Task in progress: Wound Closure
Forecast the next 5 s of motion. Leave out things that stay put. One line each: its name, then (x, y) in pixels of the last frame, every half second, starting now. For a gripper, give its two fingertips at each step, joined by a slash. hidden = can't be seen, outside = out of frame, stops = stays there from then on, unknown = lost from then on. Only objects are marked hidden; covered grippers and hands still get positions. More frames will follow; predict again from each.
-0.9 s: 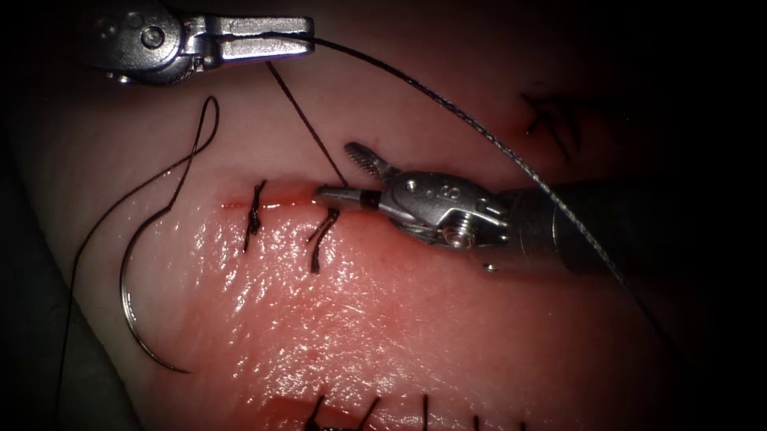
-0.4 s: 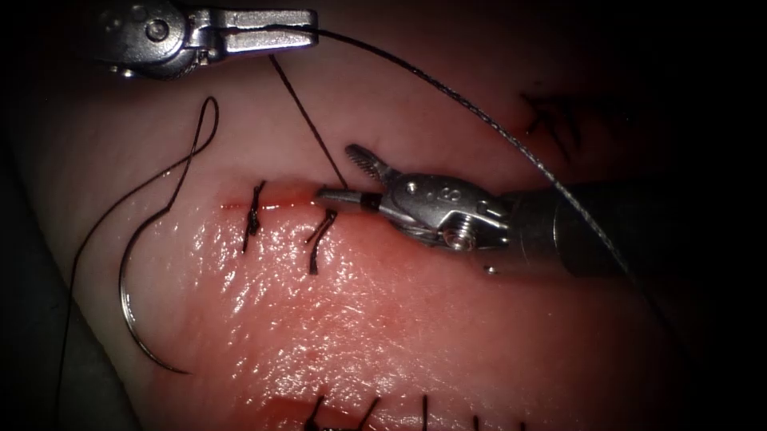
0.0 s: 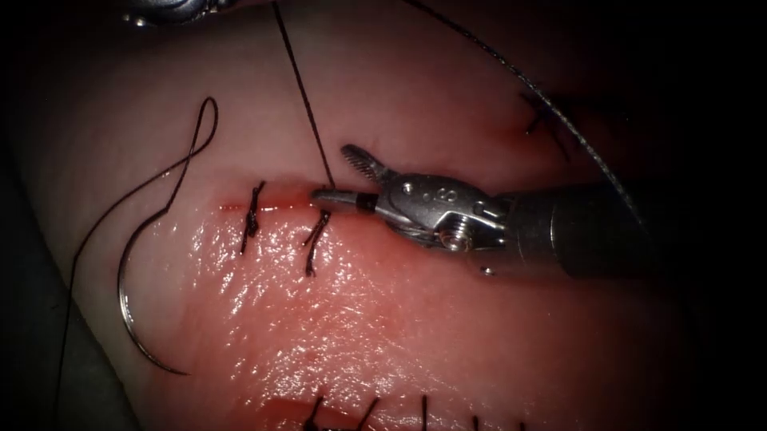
black suture thread: (455, 29) (485, 12) (484, 12) (482, 12) (480, 12) (481, 12) (489, 12) (494, 12) (492, 12) (493, 12) (500, 22)
right gripper: (344, 148)/(313, 195) (331, 153)/(300, 202) (306, 147)/(270, 195) (283, 147)/(250, 194) (267, 146)/(233, 193) (255, 143)/(221, 190) (247, 138)/(213, 186) (242, 135)/(208, 183) (237, 133)/(207, 173) (237, 140)/(226, 155) (309, 117)/(272, 163)

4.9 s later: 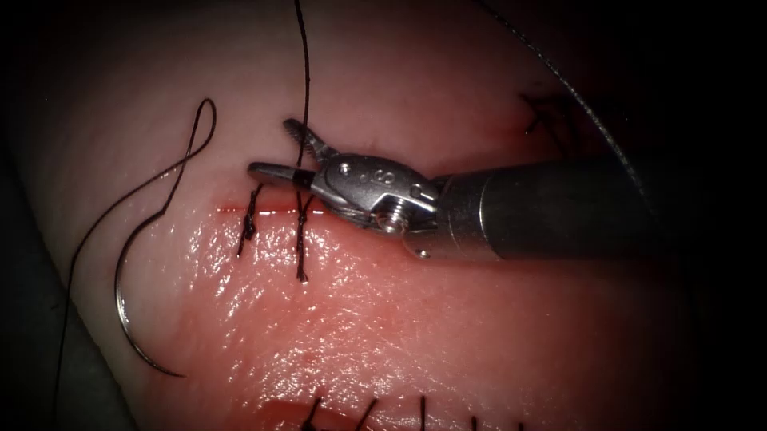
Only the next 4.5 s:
black suture thread: (494, 14) (526, 55) (557, 107) (586, 188) (610, 238) (618, 267) (596, 260) (593, 257) stops
left gripper: outside outside (470, 37)/(466, 56) (535, 127)/(530, 141) (599, 207)/(595, 220) (636, 261)/(632, 272) (643, 285)/(641, 300) (616, 289)/(618, 334) (571, 284)/(576, 384) (533, 295)/(538, 397)
right gripper: (285, 122)/(249, 169) (402, 96)/(364, 138) (515, 74)/(478, 112) (584, 73)/(550, 106) (604, 72)/(571, 103) (608, 71)/(573, 102) (609, 71)/(574, 103) (609, 71)/(571, 106) stops

